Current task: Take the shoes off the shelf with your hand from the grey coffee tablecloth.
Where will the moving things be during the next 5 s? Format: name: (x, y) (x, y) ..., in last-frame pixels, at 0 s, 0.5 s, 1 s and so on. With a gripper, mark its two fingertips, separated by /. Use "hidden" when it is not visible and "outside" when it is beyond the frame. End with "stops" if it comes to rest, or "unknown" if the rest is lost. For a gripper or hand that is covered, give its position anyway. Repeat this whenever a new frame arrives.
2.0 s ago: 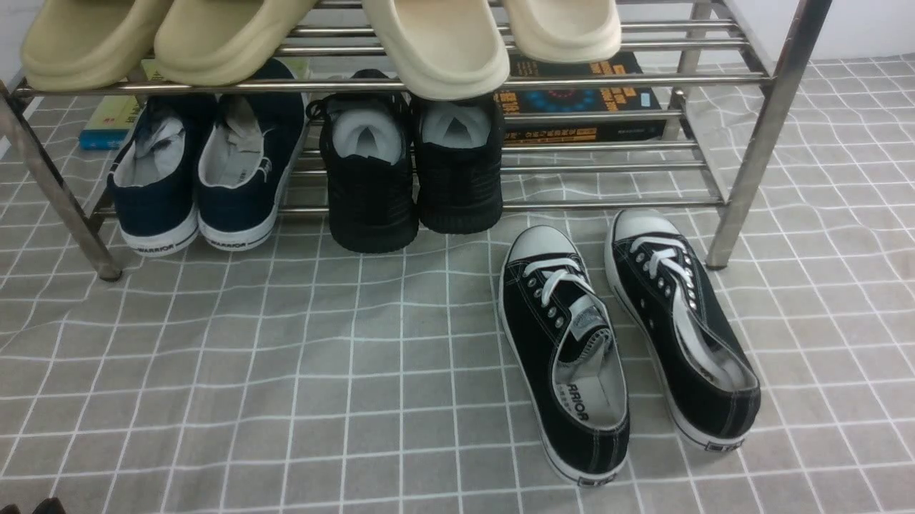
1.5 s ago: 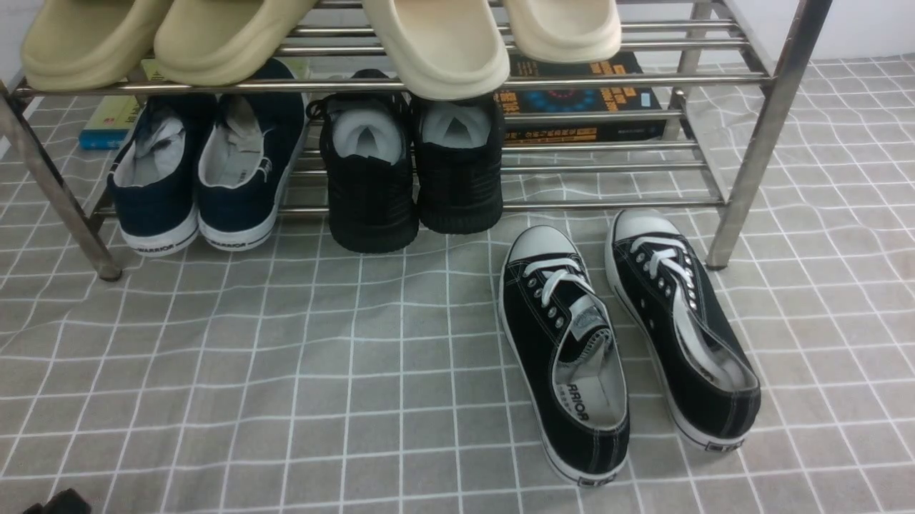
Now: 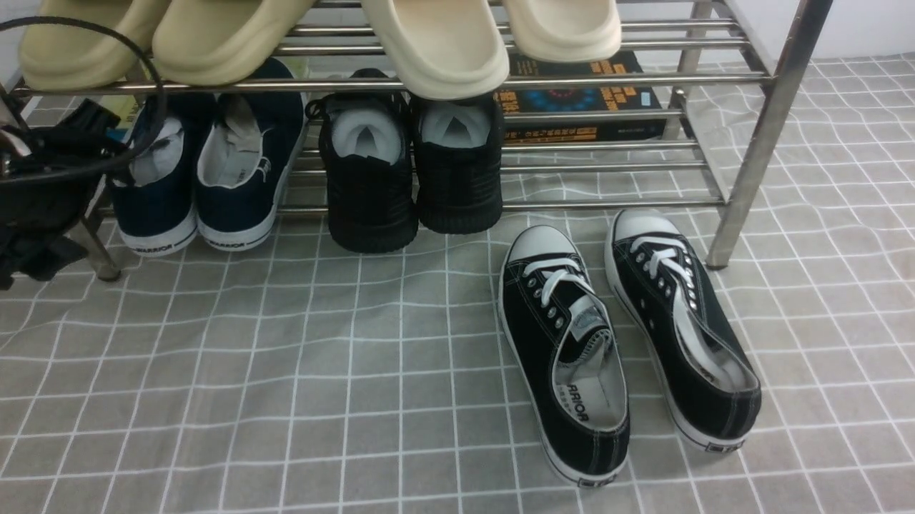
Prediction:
navy slip-on shoe: (163, 164) (163, 168) (139, 178) (79, 237) (76, 296) (89, 352) (97, 388) stops
navy slip-on shoe: (250, 156) (250, 156) (248, 159) (242, 167) (240, 169) (240, 171) (240, 171) (240, 171) (240, 171) (239, 173) (231, 216)
robot's left gripper: (81, 240)/(123, 177) (123, 236)/(153, 185) (104, 239)/(109, 233) outside outside outside/(6, 418) outside/(22, 362) (117, 257)/(118, 256) (165, 228)/(193, 188) (194, 227)/(217, 189) (214, 223)/(216, 221)

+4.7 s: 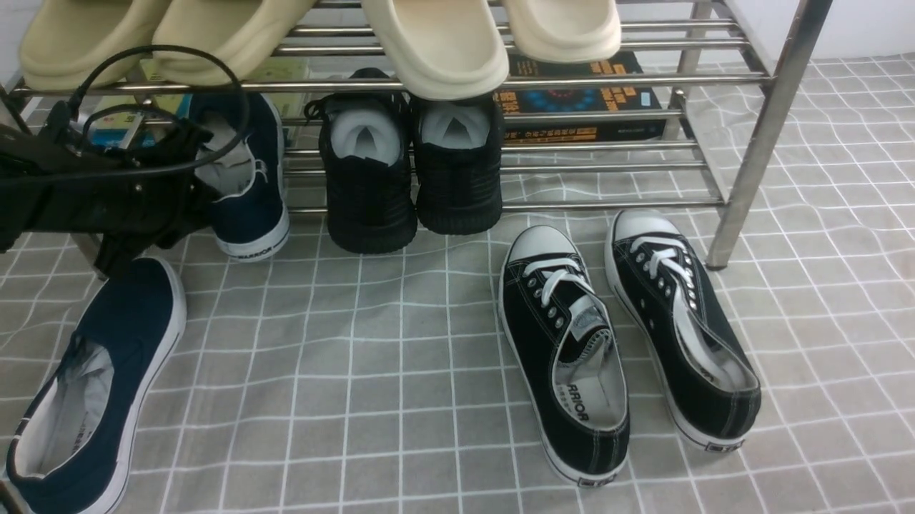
navy slip-on shoe: (239, 174) (226, 243) (214, 324) (224, 382) stops
robot's left gripper: (204, 215)/(213, 199) (182, 276)/(185, 273) (157, 392)/(161, 390) (161, 437)/(165, 434) (142, 442)/(180, 423) (99, 427)/(113, 423) (13, 373)/(13, 373) (20, 401)/(22, 401) (30, 494)/(33, 494) outside outside

